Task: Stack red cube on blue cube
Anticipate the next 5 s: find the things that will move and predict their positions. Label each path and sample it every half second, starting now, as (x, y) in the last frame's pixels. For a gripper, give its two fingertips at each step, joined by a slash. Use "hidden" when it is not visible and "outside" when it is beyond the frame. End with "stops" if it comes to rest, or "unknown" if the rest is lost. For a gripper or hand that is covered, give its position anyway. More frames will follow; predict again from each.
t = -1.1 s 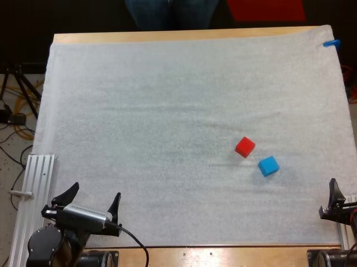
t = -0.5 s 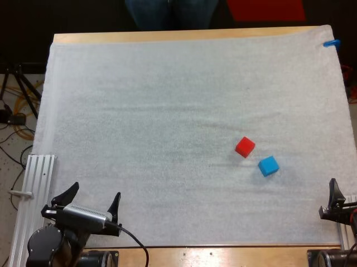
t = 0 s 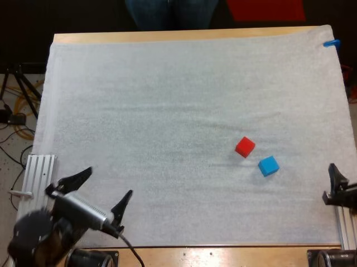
robot's left gripper: (91, 173)/(127, 192) (144, 177)/(167, 207) (150, 172)/(173, 203) stops
robot's right gripper: (332, 169)/outside (309, 158)/(340, 140) (278, 139)/(301, 117) (249, 140)/(265, 118) (243, 152)/(256, 132) (245, 151)/(253, 140) (253, 139)/(263, 127) (265, 151)/(277, 140) (266, 165)/(278, 155) (266, 168)/(279, 159) (260, 170)/(286, 152)

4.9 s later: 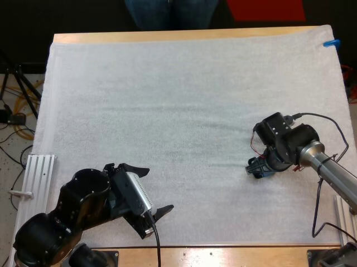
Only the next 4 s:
robot's left gripper: (150, 173)/(173, 204) (150, 173)/(173, 203) (126, 136)/(158, 154) (70, 137)/(109, 142) (63, 181)/(107, 191) (68, 210)/(110, 221) (76, 196)/(115, 207) (84, 187)/(120, 196) (84, 187)/(120, 196)
robot's right gripper: (261, 172)/(286, 154) (264, 160)/(293, 141) (287, 137)/(319, 123) (325, 130)/outside (346, 160)/outside (345, 192)/outside (328, 186)/outside (321, 187)/outside (321, 187)/outside

